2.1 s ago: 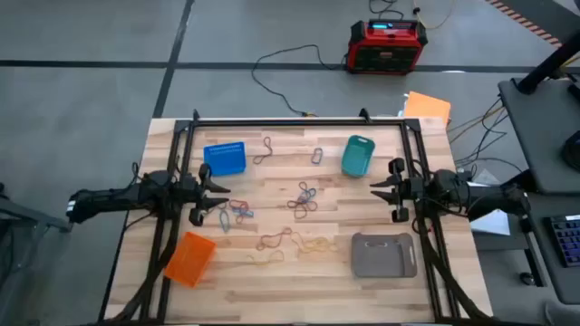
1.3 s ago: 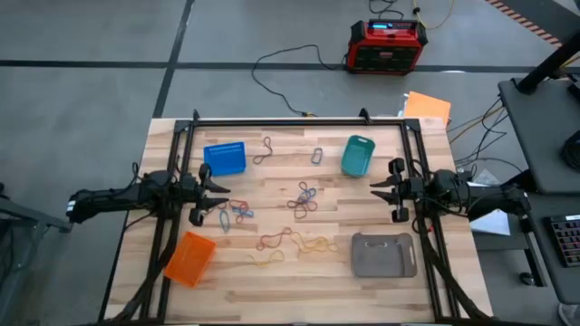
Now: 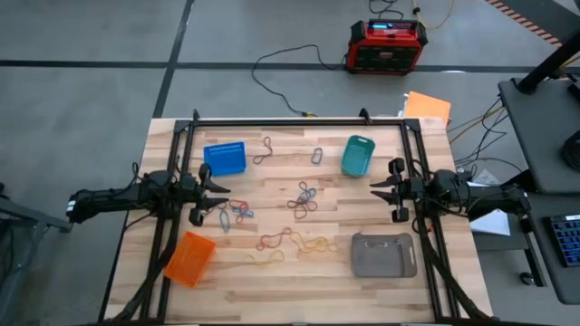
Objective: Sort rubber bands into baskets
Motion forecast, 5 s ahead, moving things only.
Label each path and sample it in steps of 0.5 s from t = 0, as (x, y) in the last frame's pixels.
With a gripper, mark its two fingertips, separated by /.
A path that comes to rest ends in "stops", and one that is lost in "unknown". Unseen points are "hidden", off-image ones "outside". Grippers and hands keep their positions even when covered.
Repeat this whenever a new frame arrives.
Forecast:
robot's left gripper: (230, 193)/(229, 199) (230, 193)/(229, 199) (230, 193)/(229, 199) (230, 193)/(229, 199) (218, 177)/(215, 181) (212, 158)/(209, 161) (239, 179)/(239, 183) (245, 206)/(246, 210) (249, 207)/(250, 211) (251, 208)/(252, 216) (250, 212)/(250, 214)
robot's right gripper: (369, 193)/(368, 189) (369, 193)/(368, 189) (369, 193)/(368, 189) (369, 193)/(368, 189) (368, 186)/(368, 182) (360, 179)/(360, 176) (338, 176)/(339, 173) (338, 168)/(339, 165) (339, 162)/(340, 159) stops

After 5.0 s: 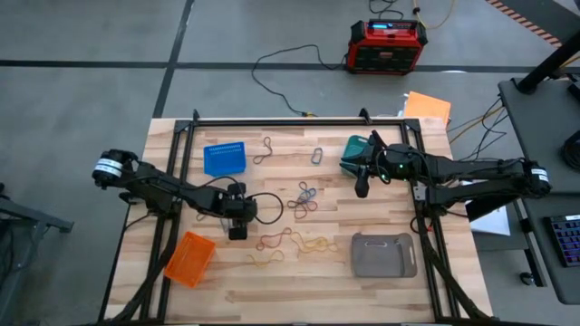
robot's left gripper: (250, 212)/(250, 214) (256, 210)/(256, 210) (220, 250)/(220, 250) (198, 254)/(198, 254) (192, 249)/(193, 253) (234, 222)/(235, 229) (252, 214)/(252, 216) (252, 196)/(253, 198) (246, 191)/(246, 193) stops
robot's right gripper: (340, 163)/(341, 160) (340, 163)/(341, 160) (340, 163)/(341, 160) (340, 164)/(341, 161) (339, 163)/(340, 160) (339, 163)/(340, 160) (337, 158)/(338, 155) (322, 149)/(323, 146) (311, 163)/(312, 160) (305, 179)/(307, 177) (298, 183)/(300, 181)

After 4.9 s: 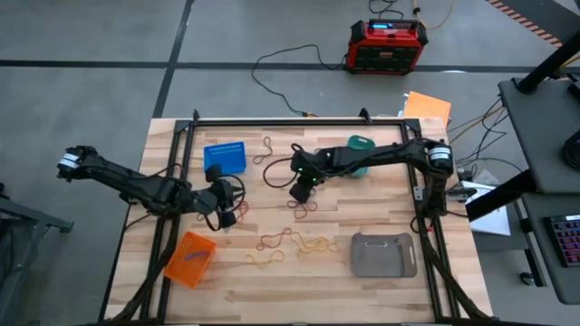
black rubber band: (302, 195) (302, 195) (302, 195) (302, 195) (303, 193) hidden hidden hidden hidden hidden (366, 256)
robot's left gripper: (244, 190)/(245, 192) (242, 181)/(243, 183) (242, 180)/(243, 182) (242, 177)/(243, 180) (243, 177)/(244, 179) (243, 177)/(244, 179) (256, 194)/(257, 196) (262, 192)/(263, 195) (270, 189)/(270, 191) (283, 196)/(283, 198) (289, 202)/(289, 204)
robot's right gripper: (299, 183)/(301, 180) (297, 187)/(302, 180) (298, 190)/(304, 184) (302, 187)/(302, 187) (296, 180)/(296, 180) (306, 194)/(306, 193) (362, 234)/(362, 234) (381, 243)/(381, 242) (381, 244)/(384, 241) (349, 217)/(355, 207) (333, 209)/(338, 199)

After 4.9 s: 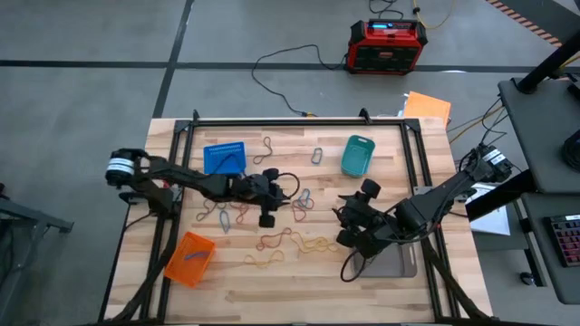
blue rubber band: (304, 197) (304, 197) (304, 197) (304, 197) (304, 197) (304, 198) (307, 206) stops
robot's left gripper: (290, 201)/(290, 203) (290, 204)/(290, 206) (293, 200)/(294, 205) (294, 200)/(296, 207) (294, 203)/(294, 203) (297, 193)/(297, 193) (298, 196)/(298, 196) (301, 197)/(301, 197) (299, 197)/(299, 199) (293, 193)/(293, 202) (291, 193)/(291, 203)
robot's right gripper: (333, 209)/(338, 198) (330, 213)/(335, 202) (329, 213)/(335, 202) (329, 210)/(335, 200) (329, 210)/(335, 200) (326, 206)/(333, 196) (310, 205)/(316, 195) (301, 206)/(305, 196) (303, 200)/(303, 200) (318, 183)/(319, 183) (359, 150)/(359, 150)

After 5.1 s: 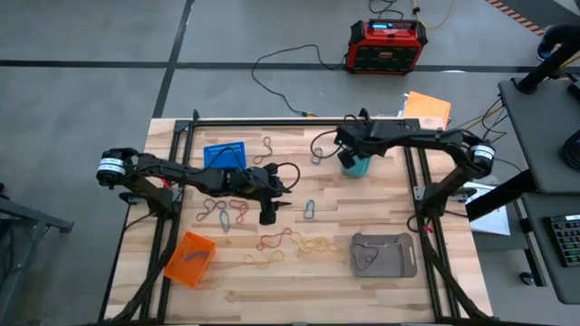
robot's left gripper: (291, 193)/(291, 203) (290, 194)/(290, 203) (281, 198)/(281, 207) (243, 207)/(245, 215) (227, 211)/(231, 219) (221, 213)/(226, 220) (218, 217)/(223, 222) (222, 218)/(227, 223) (220, 218)/(225, 223) (224, 223)/(225, 224) (229, 228)/(229, 228)
robot's right gripper: (361, 148)/(361, 148) (355, 148)/(357, 147) (345, 154)/(351, 151) (325, 178)/(329, 172) (323, 182)/(327, 177) stops

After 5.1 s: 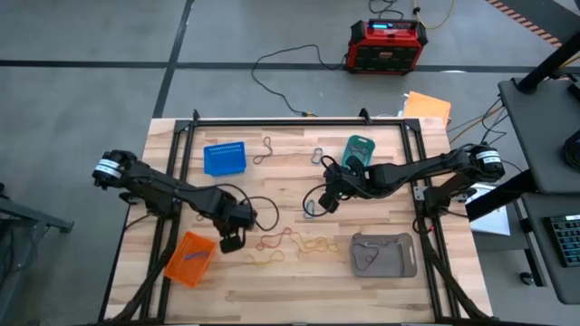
robot's left gripper: (231, 230)/(231, 230) (207, 246)/(207, 246) (183, 251)/(183, 251) (184, 248)/(186, 255) (219, 240)/(219, 248) (242, 222)/(242, 229) (227, 210)/(227, 217) (227, 205)/(228, 211) (220, 203)/(222, 209) (220, 203)/(222, 209) (226, 202)/(228, 208)
robot's right gripper: (324, 184)/(328, 178) (325, 185)/(329, 179) (322, 185)/(327, 179) (322, 185)/(327, 179) (315, 184)/(320, 177) (312, 184)/(316, 176) (313, 184)/(317, 177) (314, 185)/(318, 178) (315, 186)/(319, 178) (315, 185)/(319, 177) (314, 192)/(318, 184)

